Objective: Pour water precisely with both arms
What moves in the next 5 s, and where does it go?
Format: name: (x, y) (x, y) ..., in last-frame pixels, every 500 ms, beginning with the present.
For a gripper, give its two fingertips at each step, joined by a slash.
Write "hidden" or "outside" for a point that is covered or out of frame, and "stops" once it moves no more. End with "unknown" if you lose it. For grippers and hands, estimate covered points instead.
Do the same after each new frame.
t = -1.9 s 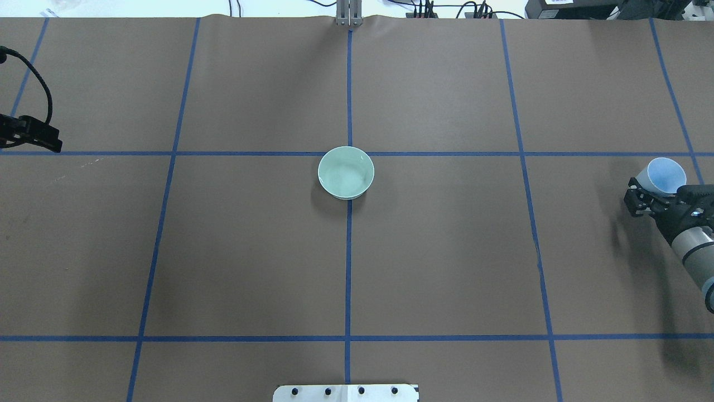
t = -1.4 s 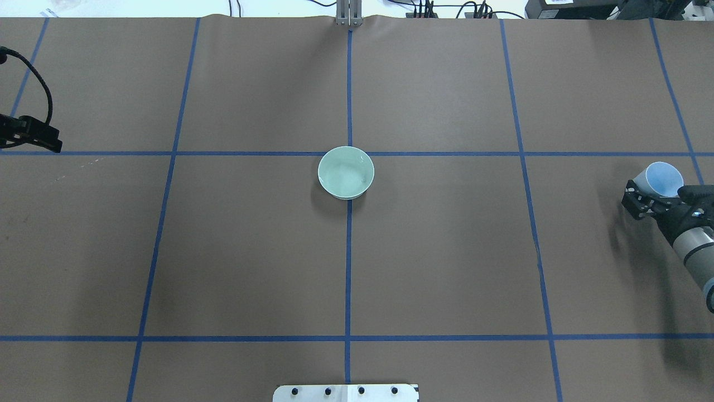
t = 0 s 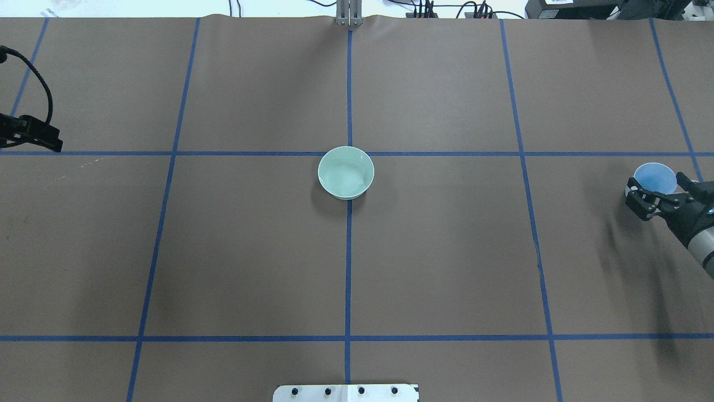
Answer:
pale green bowl: (346, 173) (346, 173) (346, 173) (346, 173) (346, 173) (346, 173) (346, 173) (348, 175) (351, 178) (353, 179) (330, 163)
robot's left gripper: (7, 141)/(57, 146) (7, 141)/(58, 146) (8, 139)/(59, 145) (41, 131)/(91, 134) (171, 144)/(216, 137) (263, 167)/(307, 158) (291, 175)/(332, 168) (301, 182)/(339, 177) (315, 187)/(331, 185) (327, 184)/(328, 184) (313, 164)/(314, 164)
robot's right gripper: (630, 181)/(674, 176) (638, 178)/(684, 173) (654, 163)/(701, 157) (689, 118)/outside outside outside outside outside stops

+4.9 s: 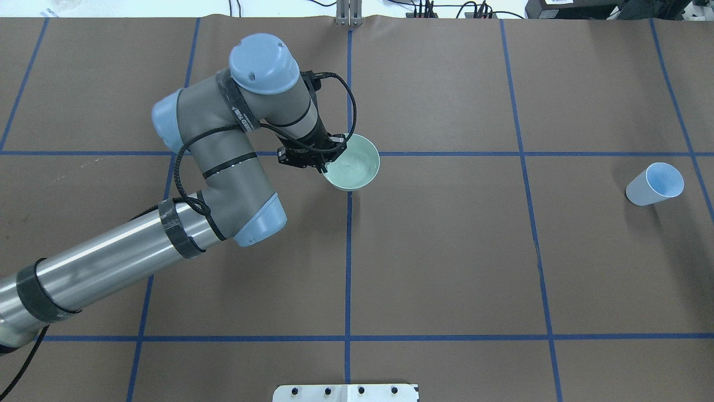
pale green bowl: (350, 163) (277, 163) (171, 190) (104, 216) (43, 243) (21, 250) (16, 255) stops
robot's left gripper: (322, 169)/(323, 169) (254, 168)/(256, 167) (141, 191)/(143, 191) (80, 214)/(82, 214) (20, 241)/(22, 241) outside outside outside outside outside outside

